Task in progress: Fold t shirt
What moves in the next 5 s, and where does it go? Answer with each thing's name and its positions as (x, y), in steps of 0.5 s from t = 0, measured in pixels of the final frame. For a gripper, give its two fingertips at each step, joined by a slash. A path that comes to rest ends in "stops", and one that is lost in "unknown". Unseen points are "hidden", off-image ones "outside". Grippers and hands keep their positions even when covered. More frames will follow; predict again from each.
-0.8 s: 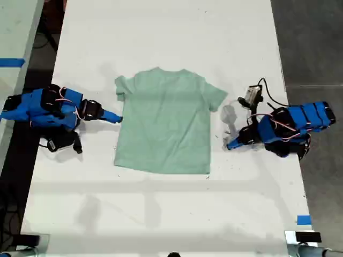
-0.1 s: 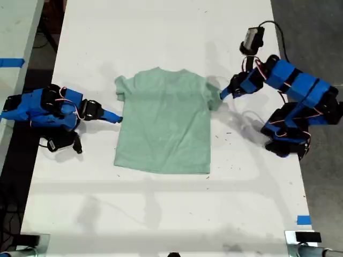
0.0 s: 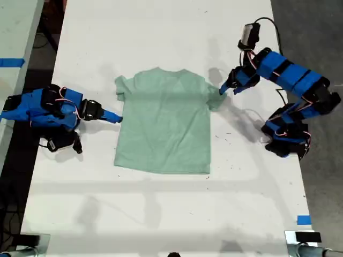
robot's left gripper: (119, 122)/(121, 122) (119, 122)/(121, 122) (119, 122)/(121, 122) (119, 122)/(121, 122) (119, 122)/(121, 122) (119, 122)/(121, 121) (119, 122)/(121, 121) (119, 122)/(121, 121) (119, 122)/(121, 121) (119, 126)/(121, 125) (123, 114)/(123, 114)
robot's right gripper: (232, 90)/(242, 91) (226, 89)/(230, 90) (192, 88)/(193, 88) (175, 99)/(186, 98) (217, 113)/(217, 113) (227, 137)/(227, 137) stops

